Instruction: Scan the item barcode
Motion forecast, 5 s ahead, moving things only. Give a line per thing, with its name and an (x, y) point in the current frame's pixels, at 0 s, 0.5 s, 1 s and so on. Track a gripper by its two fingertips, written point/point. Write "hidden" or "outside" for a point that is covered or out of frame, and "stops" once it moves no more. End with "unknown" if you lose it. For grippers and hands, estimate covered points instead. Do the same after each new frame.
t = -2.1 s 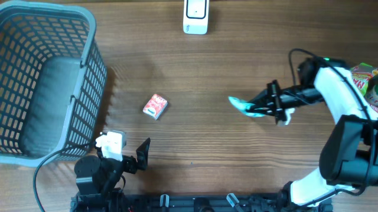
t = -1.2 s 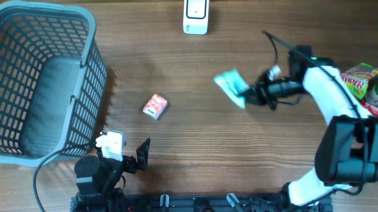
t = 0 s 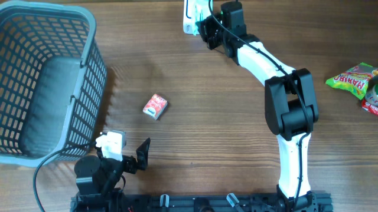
teal snack packet: (200, 16) (283, 48) (314, 70) (327, 80) stops
small red and white pack: (155, 106) (155, 106) (155, 106) (155, 106) (155, 106) (157, 104) (160, 101) (165, 97) (172, 96) (171, 92) (172, 60)
robot's right gripper: (198, 26)/(198, 27) (286, 45)/(287, 47) (328, 67)/(336, 81) (236, 57)/(262, 61) (169, 101)/(182, 91) (158, 102)/(168, 91) (157, 109)/(162, 105) (176, 88)/(176, 87) (176, 86)/(176, 85) (174, 90)/(174, 89) (194, 73)/(195, 73)

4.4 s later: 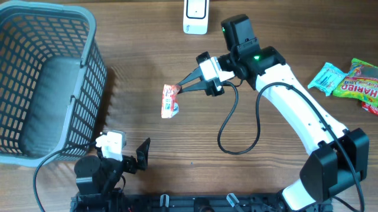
small red and white pack: (170, 101) (172, 69) (174, 37) (183, 18) (197, 7) (253, 29) (308, 50) (339, 63) stops
robot's right gripper: (175, 91)/(174, 90) (190, 75)/(191, 75) (173, 47)/(173, 47) (186, 12)/(186, 13) (194, 15)/(194, 16) (211, 23)/(211, 24) (327, 50)/(327, 51) (358, 58)/(364, 84) outside (370, 157)/outside (335, 166)/outside

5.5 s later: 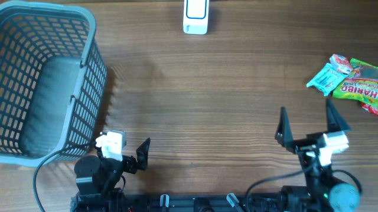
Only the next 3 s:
robot's left gripper: (121, 134)/(148, 139) (121, 134)/(148, 139) (121, 134)/(148, 139) (116, 112)/(146, 121) (104, 113)/(133, 112) stops
robot's right gripper: (284, 106)/(326, 99) (273, 108)/(306, 107) stops

